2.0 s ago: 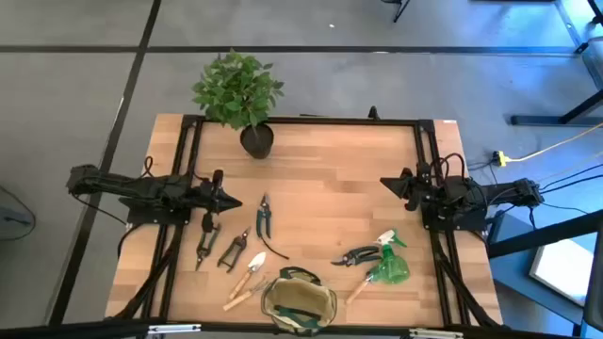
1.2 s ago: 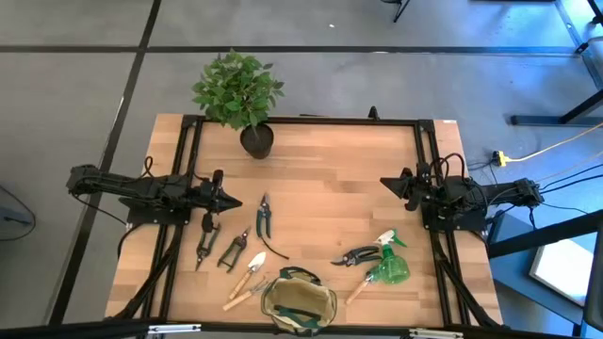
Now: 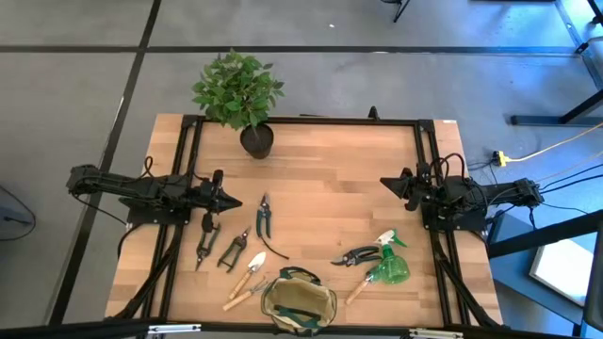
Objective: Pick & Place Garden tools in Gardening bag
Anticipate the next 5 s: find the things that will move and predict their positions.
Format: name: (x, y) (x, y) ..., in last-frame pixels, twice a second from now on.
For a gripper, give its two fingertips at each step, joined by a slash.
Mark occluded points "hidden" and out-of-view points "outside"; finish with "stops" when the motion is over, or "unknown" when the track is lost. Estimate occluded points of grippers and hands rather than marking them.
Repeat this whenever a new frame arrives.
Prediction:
robot's left gripper: (243, 205)/(243, 206) (243, 205)/(243, 206) (239, 193)/(239, 193) (212, 151)/(212, 151) (205, 156)/(205, 156) (255, 217)/(254, 220) (241, 248)/(243, 252) (232, 255)/(242, 265) (233, 243)/(248, 258) (222, 248)/(239, 260) (224, 248)/(240, 261)
robot's right gripper: (380, 180)/(380, 180) (381, 179)/(381, 179) (397, 157)/(397, 157) (406, 152)/(406, 152) (403, 157)/(400, 156) (402, 158)/(395, 158) (402, 160)/(393, 161) (399, 166)/(390, 168) (393, 171)/(385, 173) stops

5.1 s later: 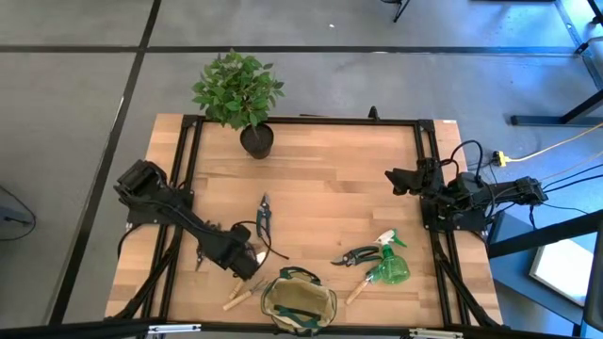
dark green pruning snips: hidden (235, 252) (236, 253) (236, 253) (239, 253) (245, 252) (290, 253) (303, 267) (304, 283) (306, 300) (307, 300)
robot's left gripper: (225, 247)/(240, 260) (225, 248)/(238, 263) (227, 251)/(238, 268) (226, 252)/(238, 268) (226, 256)/(233, 265) (231, 254)/(238, 264) (281, 253)/(284, 267) (289, 281)/(286, 297) (295, 285)/(291, 300) stops
robot's right gripper: (393, 170)/(385, 173) (393, 170)/(385, 172) (393, 170)/(385, 172) (393, 170)/(385, 172) (394, 170)/(386, 172) (394, 170)/(386, 172) (394, 170)/(386, 172) (394, 170)/(386, 172) (394, 172)/(386, 174) (421, 178)/(409, 171) (401, 202)/(391, 189)

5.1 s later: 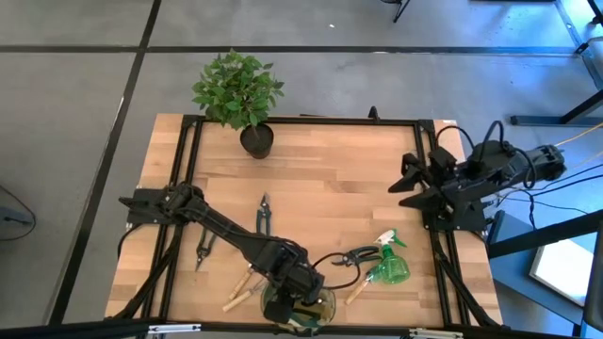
dark green pruning snips: (307, 299) hidden hidden hidden hidden hidden hidden hidden (299, 287) stops
canvas gardening bag: (299, 301) (310, 300) (310, 296) (309, 291) (307, 290) (304, 289) (300, 287) stops
robot's left gripper: (294, 288)/(290, 303) (302, 289)/(301, 304) (298, 290)/(299, 304) (303, 284)/(304, 298) (299, 286)/(300, 299) (297, 283)/(298, 298) (299, 278)/(303, 301) (288, 255)/(300, 276) (262, 264)/(278, 277) (247, 283)/(265, 290) (219, 289)/(238, 294)
robot's right gripper: (397, 205)/(387, 193) (403, 228)/(390, 215) (409, 234)/(395, 222) (408, 235)/(394, 221) (406, 234)/(393, 221) (405, 235)/(392, 221) (403, 236)/(391, 222) (403, 236)/(391, 223) (394, 236)/(383, 223) (385, 236)/(376, 223) (379, 226)/(372, 214)

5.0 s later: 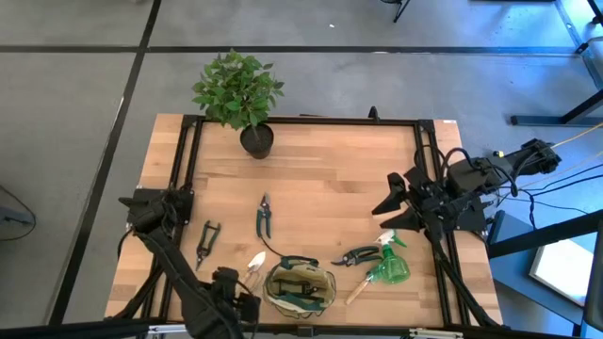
green long-blade snips: (205, 244) (205, 244) (205, 244) hidden hidden hidden hidden hidden hidden hidden (252, 222)
robot's left gripper: (219, 289)/(238, 294) (201, 250)/(219, 255) (192, 236)/(208, 241) (191, 233)/(208, 240) (196, 229)/(213, 237) (198, 238)/(215, 246) (197, 240)/(214, 248) (198, 237)/(214, 245) (202, 236)/(212, 243) (214, 236)/(223, 242) (243, 226)/(249, 231)
robot's right gripper: (379, 226)/(372, 214) (377, 222)/(370, 210) (359, 207)/(356, 197) (348, 202)/(347, 193) (346, 195)/(346, 186) stops

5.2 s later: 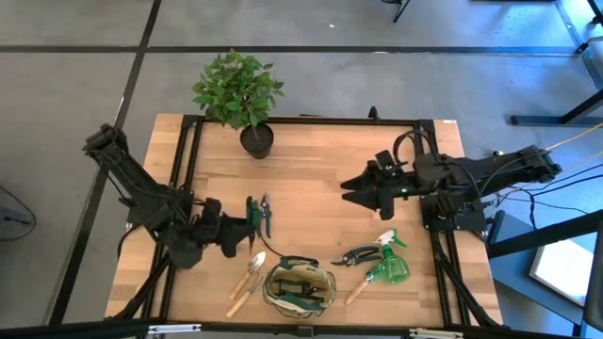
green long-blade snips: (252, 222) (273, 214) (286, 209) (287, 209) (283, 208) (284, 206) (287, 205) (289, 205) (289, 206) (289, 207) (296, 216)
robot's left gripper: (254, 221)/(258, 227) (279, 209)/(279, 216) (294, 206)/(291, 213) (293, 208)/(289, 215) (287, 208)/(284, 216) (290, 204)/(288, 212) (292, 202)/(289, 210) (294, 203)/(292, 210) (295, 204)/(292, 211) (295, 204)/(293, 211) (285, 204)/(282, 214)
robot's right gripper: (340, 197)/(338, 187) (312, 202)/(307, 192) (295, 207)/(291, 192) (294, 209)/(291, 195) (296, 209)/(295, 194) (293, 204)/(292, 187) (286, 200)/(288, 184) (282, 200)/(283, 186) (282, 200)/(281, 191) (282, 201)/(281, 195) (288, 206)/(286, 200)

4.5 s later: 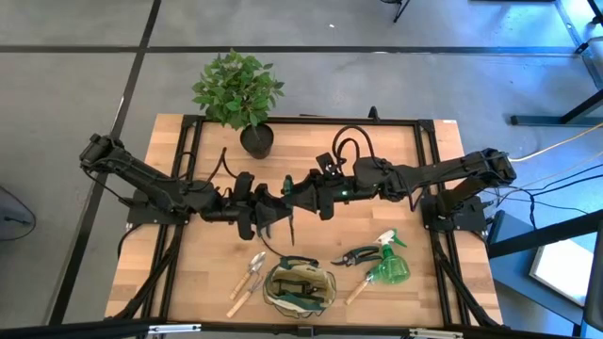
green long-blade snips: (289, 207) (296, 216) (312, 225) (324, 211) (332, 199) (327, 207) (309, 238) (295, 267) (293, 274) (295, 277) (300, 280)
robot's left gripper: (295, 204)/(293, 211) (285, 204)/(282, 214) (259, 191)/(263, 198) (268, 208)/(277, 213) (280, 200)/(289, 204) (280, 202)/(289, 207) (275, 223)/(283, 229) (270, 234)/(279, 238) (268, 240)/(276, 244) stops
robot's right gripper: (282, 201)/(281, 195) (288, 206)/(286, 200) (302, 221)/(300, 213) (311, 212)/(311, 203) (320, 195)/(320, 186) (318, 204)/(318, 194) (299, 238)/(298, 225) (288, 270)/(288, 255) (290, 275)/(291, 259) (299, 281)/(300, 265) (308, 292)/(307, 275)

